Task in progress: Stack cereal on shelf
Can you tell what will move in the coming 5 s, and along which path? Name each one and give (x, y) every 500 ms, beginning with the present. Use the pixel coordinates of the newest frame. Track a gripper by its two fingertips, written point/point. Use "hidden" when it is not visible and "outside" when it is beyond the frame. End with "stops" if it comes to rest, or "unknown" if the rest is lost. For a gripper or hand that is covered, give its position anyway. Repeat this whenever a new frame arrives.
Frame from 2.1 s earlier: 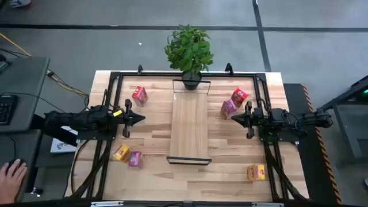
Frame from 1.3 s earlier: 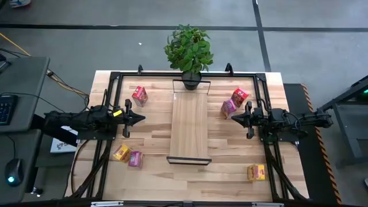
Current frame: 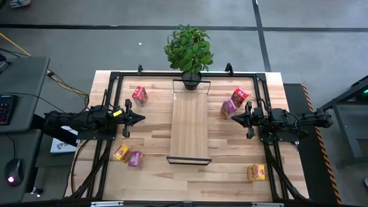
robot's right gripper: (231, 117)/(231, 117) (231, 117)/(231, 117) (231, 117)/(231, 117) (244, 96)/(244, 96) (242, 88)/(250, 85) (237, 89)/(245, 85) (236, 94)/(243, 88) (235, 94)/(242, 89) (236, 95)/(242, 90) (238, 99)/(244, 94) (238, 98)/(243, 94)

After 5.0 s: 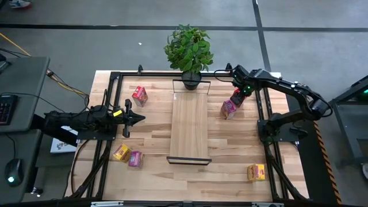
red cereal box: (238, 97) (238, 84) (218, 95) (208, 99) (202, 101) stops
robot's right gripper: (238, 98)/(243, 94) (238, 85)/(242, 82) (220, 97)/(224, 94) (207, 102)/(211, 99) (203, 101)/(207, 98) (201, 101)/(206, 97) (200, 100)/(206, 95) (200, 99)/(204, 92) (212, 99)/(215, 94) (213, 96)/(213, 96) (208, 101)/(208, 101)

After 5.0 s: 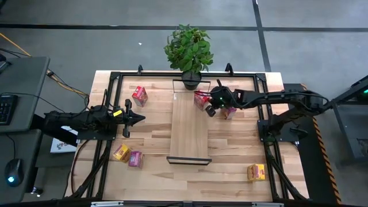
red cereal box: (140, 96) (140, 96) (140, 96) (140, 96) (140, 96) (140, 96) (140, 96) (140, 96) (140, 96) (143, 96) (153, 98)
robot's left gripper: (145, 118)/(145, 118) (145, 118)/(145, 118) (145, 118)/(145, 118) (145, 118)/(145, 118) (142, 110)/(142, 110) (133, 85)/(141, 93) (131, 85)/(142, 89) (131, 86)/(142, 90) (133, 92)/(144, 96) (135, 93)/(142, 95) (150, 93)/(153, 95)
robot's right gripper: (208, 101)/(208, 101) (206, 107)/(206, 107) (206, 110)/(206, 110) (214, 108)/(214, 108) (224, 104)/(224, 104) (223, 105)/(223, 105) (220, 108)/(220, 108) stops

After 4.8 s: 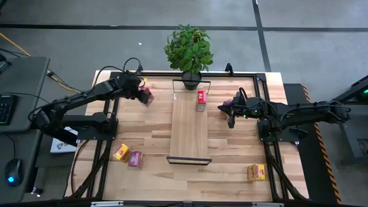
red cereal box: (146, 96) (164, 102) (185, 99) (186, 99) (187, 100) stops
robot's left gripper: (143, 93)/(147, 95) (162, 98)/(164, 101) (183, 96)/(185, 100) (185, 95)/(187, 99) (186, 96)/(188, 100) (185, 94)/(189, 100) (185, 93)/(189, 101) (173, 96)/(174, 99) (177, 97)/(177, 98) (183, 103)/(183, 103) (184, 106)/(184, 106)

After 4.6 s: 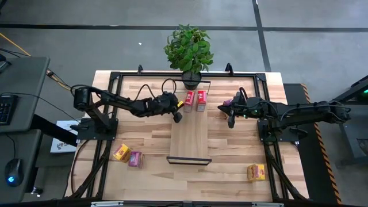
purple cereal box: (228, 109) (228, 109) (228, 109) (228, 109) hidden hidden (213, 131) hidden hidden hidden hidden
robot's left gripper: (183, 105)/(183, 105) (183, 105)/(183, 105) (173, 104)/(173, 104) (168, 107)/(168, 107) (168, 107)/(168, 107) (168, 107)/(168, 107) (169, 111)/(169, 111) stops
robot's right gripper: (218, 107)/(218, 107) (220, 102)/(220, 102) (224, 103)/(230, 97) (228, 104)/(237, 99) (224, 108)/(233, 103) (225, 110)/(231, 107) (219, 125)/(221, 121) (208, 123)/(211, 119) (205, 118)/(208, 115) (204, 116)/(207, 113) (202, 116)/(207, 110)

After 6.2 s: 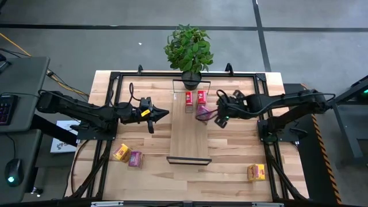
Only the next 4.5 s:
robot's right gripper: (219, 110)/(223, 105) (215, 112)/(216, 112) (211, 113)/(211, 113) (209, 118)/(209, 118) (208, 122)/(208, 122) (209, 119)/(209, 119) (208, 119)/(208, 119) stops

